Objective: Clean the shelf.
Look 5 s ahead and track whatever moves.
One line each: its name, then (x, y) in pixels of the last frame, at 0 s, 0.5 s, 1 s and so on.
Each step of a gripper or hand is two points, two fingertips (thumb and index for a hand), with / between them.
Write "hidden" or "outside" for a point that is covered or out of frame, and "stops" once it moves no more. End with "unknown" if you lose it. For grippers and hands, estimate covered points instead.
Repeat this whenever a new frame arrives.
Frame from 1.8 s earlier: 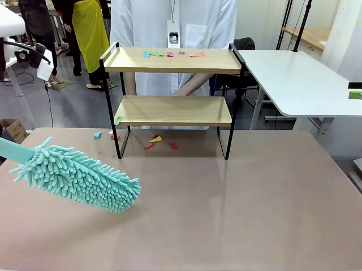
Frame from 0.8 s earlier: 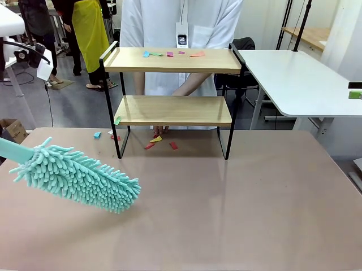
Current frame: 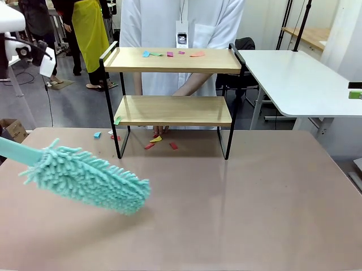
turquoise microfiber duster: (72, 174) (131, 175) (158, 171) (178, 166) (197, 160) (203, 154) (205, 148) (207, 145) (207, 146) (209, 151) (207, 150)
hand on the right: (156, 123)/(156, 134) (166, 114)/(166, 124) (178, 114)/(178, 123) (189, 115)/(190, 124) (201, 117)/(203, 124) (203, 117)/(205, 124) (203, 117)/(205, 124) (203, 117)/(205, 124) outside outside outside
robot's left gripper: outside (58, 168)/(58, 166) (133, 178)/(130, 177) (173, 179)/(168, 178) (179, 179)/(174, 179) (193, 185)/(188, 185) (206, 179)/(201, 180) (212, 168)/(208, 169) (218, 176)/(214, 177) (223, 187)/(219, 188) (224, 187)/(220, 188)

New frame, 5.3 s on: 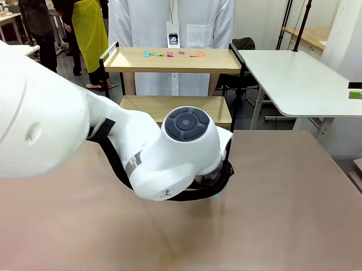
turquoise microfiber duster: (204, 149) (183, 144) (160, 143) (144, 140) (134, 138) (133, 139) (137, 135) (153, 139) (171, 142) (124, 154) (81, 161)
robot's left gripper: (215, 185)/(211, 186) (193, 176)/(189, 177) (168, 175)/(165, 176) (134, 171)/(130, 172) (131, 167)/(127, 168) (135, 168)/(131, 169) (136, 157)/(132, 158) (137, 152)/(133, 152) (134, 152)/(132, 151) (85, 158)/(84, 156) (22, 160)/(21, 156)

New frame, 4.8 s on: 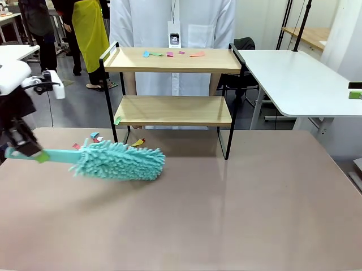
turquoise microfiber duster: (96, 161) (68, 154) (60, 147) (61, 152) (61, 152) (61, 152) (61, 152) (61, 152) (65, 151) (82, 144) (137, 113)
hand on the left: (144, 120)/(140, 128) (144, 120)/(141, 128) (144, 120)/(141, 128) (144, 120)/(141, 128) (144, 120)/(140, 128) (144, 120)/(140, 128) (146, 120)/(143, 128) (152, 120)/(148, 127) (149, 119)/(146, 127) (143, 120)/(139, 127) (142, 120)/(138, 128)
hand on the right: (204, 117)/(206, 124) (204, 117)/(206, 124) (204, 117)/(206, 124) (204, 117)/(207, 125) (202, 88)/(203, 94) (196, 35)/(192, 35) (193, 46)/(188, 49) stops
robot's left gripper: (43, 159)/(42, 156) outside outside outside outside outside outside outside outside (4, 138)/(4, 134) (59, 102)/(59, 98)

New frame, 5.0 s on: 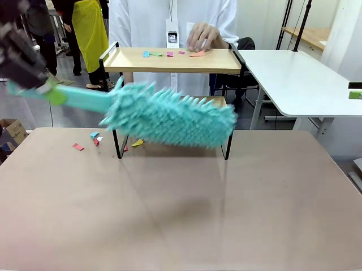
turquoise microfiber duster: (137, 113) (177, 56) (218, 0) (216, 10) (223, 33) (225, 44) (226, 49) (216, 49) (178, 47) (128, 46) (100, 26)
blue paper scrap: (147, 54) (147, 54) (147, 54) (147, 54) (147, 54) (147, 54) (147, 54) (147, 54) (133, 55) (105, 65) (78, 131)
green paper scrap: (156, 54) (156, 54) (156, 54) (156, 54) (156, 54) (156, 54) (156, 54) (156, 54) (140, 54) (107, 60) (118, 128)
magenta paper scrap: (170, 54) (170, 54) (170, 54) (170, 54) (170, 54) (170, 54) (170, 54) (170, 54) (150, 55) hidden (116, 156)
small magenta paper scrap: (182, 53) (182, 53) (182, 53) (182, 53) (182, 53) (182, 53) (182, 53) (182, 53) hidden hidden (121, 151)
orange paper scrap: (197, 54) (197, 54) (197, 54) (197, 54) (197, 54) (197, 54) (197, 54) (193, 54) (160, 55) hidden (103, 90)
hand on the right: (192, 46)/(188, 49) (197, 83)/(196, 88) (201, 120)/(205, 128) (198, 120)/(201, 128) stops
robot's left gripper: (59, 102)/(59, 98) (147, 24)/(143, 24) outside (213, 14)/(207, 14) (226, 43)/(221, 43) (233, 57)/(228, 57) (233, 60)/(229, 60) (225, 61)/(220, 61) (184, 59)/(179, 58) (128, 61)/(123, 60) (87, 33)/(81, 31)

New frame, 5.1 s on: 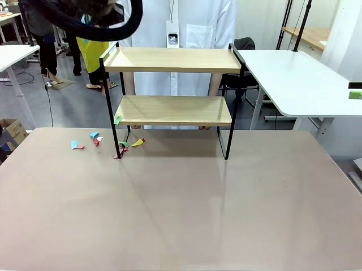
turquoise microfiber duster: (96, 21) (97, 21) (112, 5) (135, 19) (157, 33) (155, 88) (127, 148) (118, 152) (118, 159) (118, 164) (124, 159)
robot's left gripper: (85, 27)/(79, 25) (89, 28)/(83, 27) (107, 17)/(101, 17) (86, 46)/(82, 46) (90, 47)/(88, 47) (84, 81)/(84, 79) (62, 123)/(63, 119) (58, 135)/(58, 131) (56, 142)/(57, 138) (56, 141)/(57, 138) (64, 139)/(65, 136)

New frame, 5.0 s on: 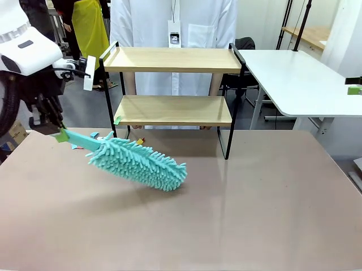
turquoise microfiber duster: (124, 159) (153, 151) (164, 145) (171, 138) (178, 132) (181, 134) stops
robot's left gripper: (64, 139)/(65, 136) (93, 143)/(93, 140) (108, 138)/(109, 135) (110, 140)/(111, 137) (114, 136)/(115, 133) (118, 139)/(118, 136) (116, 141)/(116, 138) stops
robot's right gripper: (345, 82)/(348, 89) (317, 77)/(336, 77) (288, 90)/(311, 90) (282, 95)/(304, 93) (281, 102)/(293, 109) (269, 108)/(279, 118) (253, 114)/(263, 127) (235, 126)/(245, 139) (219, 132)/(230, 145) (215, 137)/(216, 139) (214, 137)/(216, 138)

